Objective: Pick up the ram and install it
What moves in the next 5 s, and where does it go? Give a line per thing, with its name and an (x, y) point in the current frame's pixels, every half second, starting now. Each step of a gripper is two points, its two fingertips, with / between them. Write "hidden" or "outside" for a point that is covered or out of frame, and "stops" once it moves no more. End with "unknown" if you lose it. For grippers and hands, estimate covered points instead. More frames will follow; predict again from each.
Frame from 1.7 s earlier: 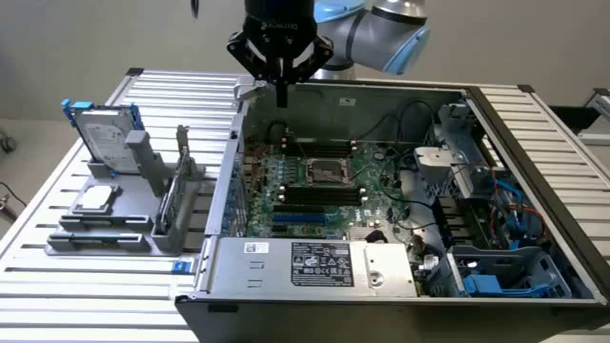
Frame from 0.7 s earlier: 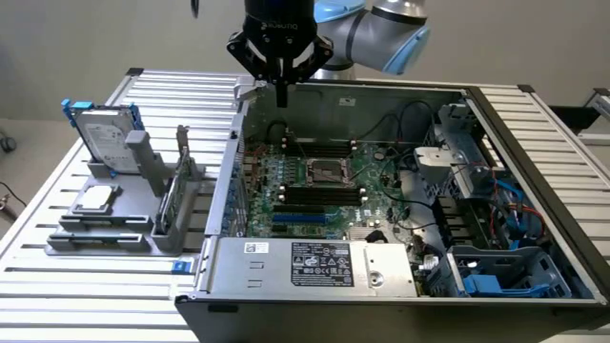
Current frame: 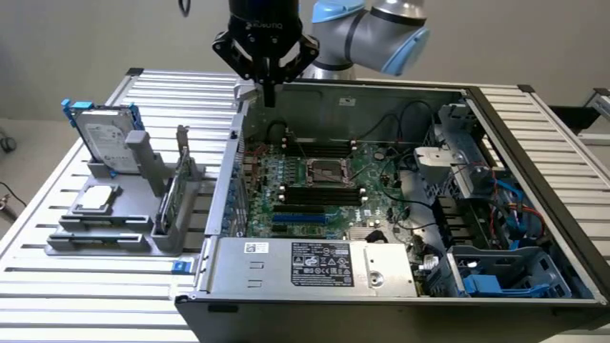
gripper: (274, 102)/(273, 102) (257, 101)/(257, 101) (241, 101)/(240, 101) (225, 102)/(224, 101) (208, 102)/(207, 102) (191, 104)/(190, 104) (174, 106)/(173, 106) (158, 109)/(158, 109) (147, 112)/(146, 112) (138, 115)/(138, 115) (130, 118)/(130, 118)

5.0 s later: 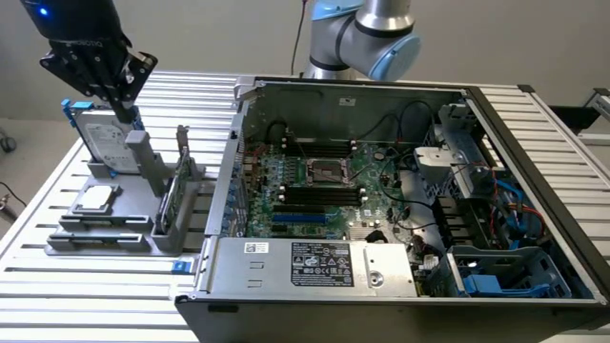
gripper: (130, 118)/(130, 118) (123, 121)/(122, 121) (117, 124)/(116, 124) (112, 126)/(112, 126) (107, 129)/(107, 129) (98, 132)/(98, 132) (91, 134)/(90, 134) (86, 137)/(85, 137) (81, 141)/(81, 141) (77, 146)/(76, 146) (72, 150)/(72, 150)

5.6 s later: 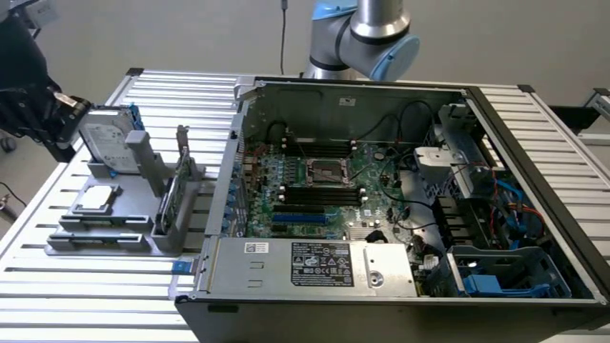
gripper: (67, 156)/(67, 156) (63, 161)/(62, 161) (61, 164)/(60, 164) (60, 165)/(60, 165) (62, 166)/(61, 166) stops

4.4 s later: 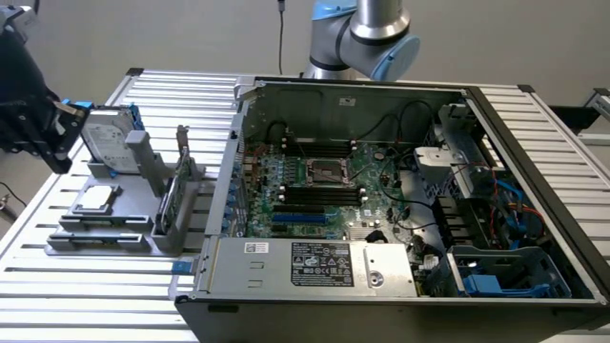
gripper: (63, 168)/(63, 168) (64, 170)/(63, 170) (65, 172)/(64, 172) (65, 173)/(65, 174) (66, 175)/(65, 175) (66, 177)/(66, 177) (67, 179)/(67, 179) (68, 181)/(67, 181) (69, 182)/(68, 183) stops

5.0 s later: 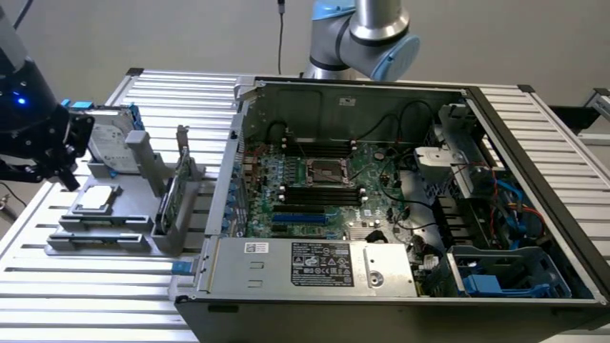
gripper: (70, 186)/(70, 186) (71, 188)/(71, 188) (72, 190)/(72, 191) (73, 192)/(73, 193) (75, 195)/(74, 195) (76, 197)/(76, 197) (77, 199)/(77, 199) (79, 203)/(79, 203) (82, 207)/(80, 209) (86, 208)/(79, 221) (88, 213)/(80, 228)

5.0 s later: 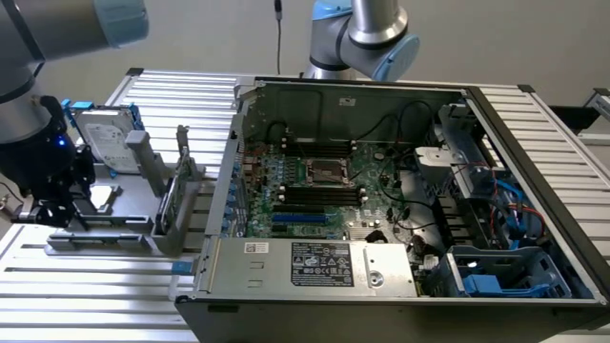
gripper: (88, 213)/(80, 228) (89, 219)/(81, 234) (91, 223)/(84, 239) (93, 227)/(86, 242) (94, 230)/(88, 245) stops

